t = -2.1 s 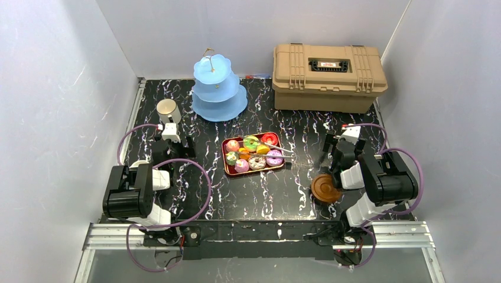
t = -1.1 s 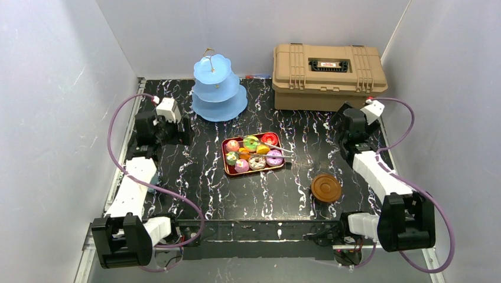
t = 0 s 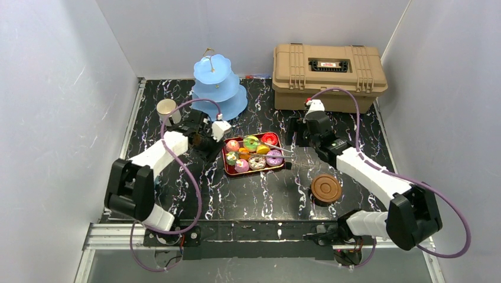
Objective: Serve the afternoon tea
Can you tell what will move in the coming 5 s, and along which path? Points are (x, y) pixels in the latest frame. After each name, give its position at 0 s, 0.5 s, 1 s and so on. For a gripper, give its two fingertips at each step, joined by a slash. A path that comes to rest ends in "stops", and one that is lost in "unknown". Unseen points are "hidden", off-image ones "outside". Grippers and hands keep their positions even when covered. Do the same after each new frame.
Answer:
red pastry tray: (253, 153) (259, 152) (266, 150) (278, 148) stops
metal tongs: (268, 151) (274, 150) (281, 149) (292, 151) (296, 151) (296, 151) (295, 149) (295, 148) (294, 144) (284, 130) (258, 123)
pink cupcake: (242, 166) (247, 163) (253, 161) (264, 156) stops
green cupcake: (232, 158) (238, 155) (245, 152) (258, 147) stops
robot's left gripper: (208, 154)/(214, 161) (217, 153)/(222, 160) (230, 142)/(234, 150) (245, 133)/(249, 140) (238, 118)/(249, 135) (232, 126)/(245, 142) (229, 128)/(241, 145) (228, 126)/(240, 144) (228, 125)/(239, 144) (226, 129)/(232, 153) (245, 133)/(240, 155)
robot's right gripper: (285, 135)/(304, 135) (286, 131)/(306, 131) (288, 138)/(309, 138) (292, 144)/(314, 145) (305, 145)/(324, 147) (304, 146)/(318, 147) (302, 147)/(312, 148) (302, 150)/(315, 151) (307, 153)/(309, 153) (306, 146)/(306, 146) (267, 137)/(267, 137)

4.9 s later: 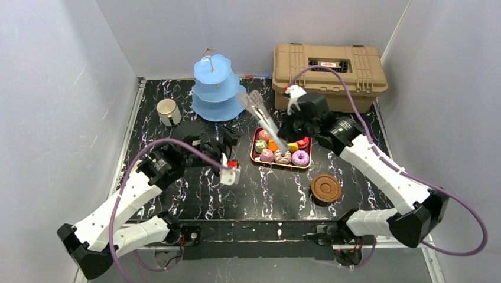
metal tongs: (263, 119) (239, 140) (236, 141) (233, 121) (237, 102) (237, 100) (240, 105) (242, 111) (245, 110) (247, 109) (252, 110)
robot's left gripper: (242, 135)/(238, 160) (243, 128)/(236, 144) (235, 135)/(234, 138) (226, 118)/(228, 122) (227, 107)/(230, 110) (229, 110)/(232, 114) (233, 114)/(237, 118) (230, 113)/(244, 132) (237, 122)/(240, 126) (235, 121)/(238, 125) (231, 113)/(246, 133)
robot's right gripper: (278, 134)/(278, 134) (258, 149)/(258, 149) (255, 150)/(255, 150) (248, 121)/(271, 114) (234, 113)/(255, 108) (233, 101)/(251, 98) (231, 102)/(240, 100) (237, 102)/(245, 101) (236, 109)/(244, 108) (228, 113)/(241, 112) (233, 115)/(241, 114)

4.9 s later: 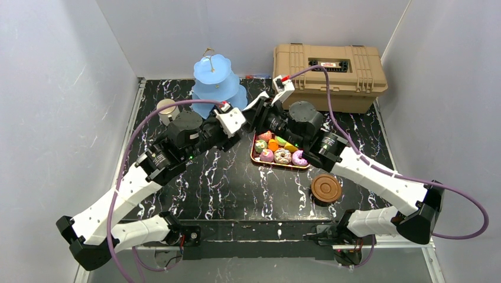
metal tongs: (249, 109) (272, 115) (288, 116) (286, 118) (285, 120) (283, 123) (283, 127) (284, 132) stops
blue three-tier cake stand: (218, 91) (218, 91) (218, 91) (218, 91) (219, 92) (220, 95) (219, 109) (218, 121) (217, 134) (218, 142) (218, 142)
robot's left gripper: (233, 117)/(243, 131) (218, 91)/(239, 108) (202, 55)/(224, 60) (196, 48)/(215, 52) (211, 54)/(214, 54) (214, 60)/(214, 60) (220, 79)/(220, 79) (223, 95)/(223, 95) (219, 101)/(219, 101) (213, 103)/(223, 110) (202, 100)/(222, 114)
robot's right gripper: (232, 115)/(240, 114) (256, 112)/(265, 110) (276, 109)/(285, 108) (275, 117)/(285, 115) (276, 118)/(285, 117) (276, 119)/(285, 117) (277, 124)/(286, 123) (279, 130)/(288, 128) (281, 130)/(290, 129) stops

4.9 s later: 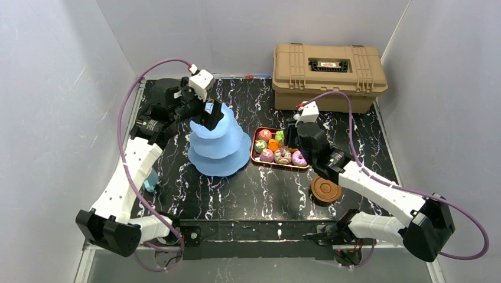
metal tongs: (288, 135) (276, 137) (272, 138) (269, 138) (269, 138) (270, 136) (263, 136) (256, 141) (252, 142) (245, 164) (244, 173)
pink cupcake: (267, 156) (267, 156) (267, 156) (266, 156) (264, 154) (262, 151) (248, 150) (238, 156) (234, 155) stops
robot's left gripper: (204, 101)/(223, 115) (197, 99)/(218, 112) (195, 98)/(217, 112) (189, 82)/(213, 96) (186, 82)/(211, 95) (186, 84)/(210, 97) stops
robot's right gripper: (284, 130)/(293, 129) (274, 133)/(283, 131) (269, 133)/(281, 131) (265, 134)/(278, 132) (265, 137)/(274, 135) (268, 131)/(274, 131) (263, 127)/(269, 127) (256, 134)/(261, 135) (252, 132)/(262, 134) (260, 128)/(262, 129) (244, 154)/(254, 152)

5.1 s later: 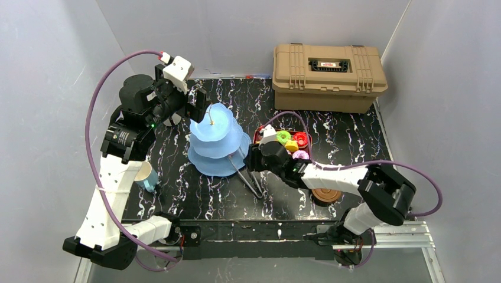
metal tongs: (244, 174) (244, 174) (244, 174) (244, 174) (244, 174) (244, 174) (245, 174) (253, 169) (265, 159) (269, 157) (269, 157)
robot's right gripper: (244, 159)/(254, 157) (247, 172)/(257, 168) (244, 176)/(264, 169) (242, 178)/(261, 171) (239, 181)/(256, 172) (243, 180)/(256, 173) (247, 184)/(254, 180) (252, 183)/(258, 179) (270, 165)/(277, 163) (273, 172)/(283, 168) (271, 172)/(281, 168)

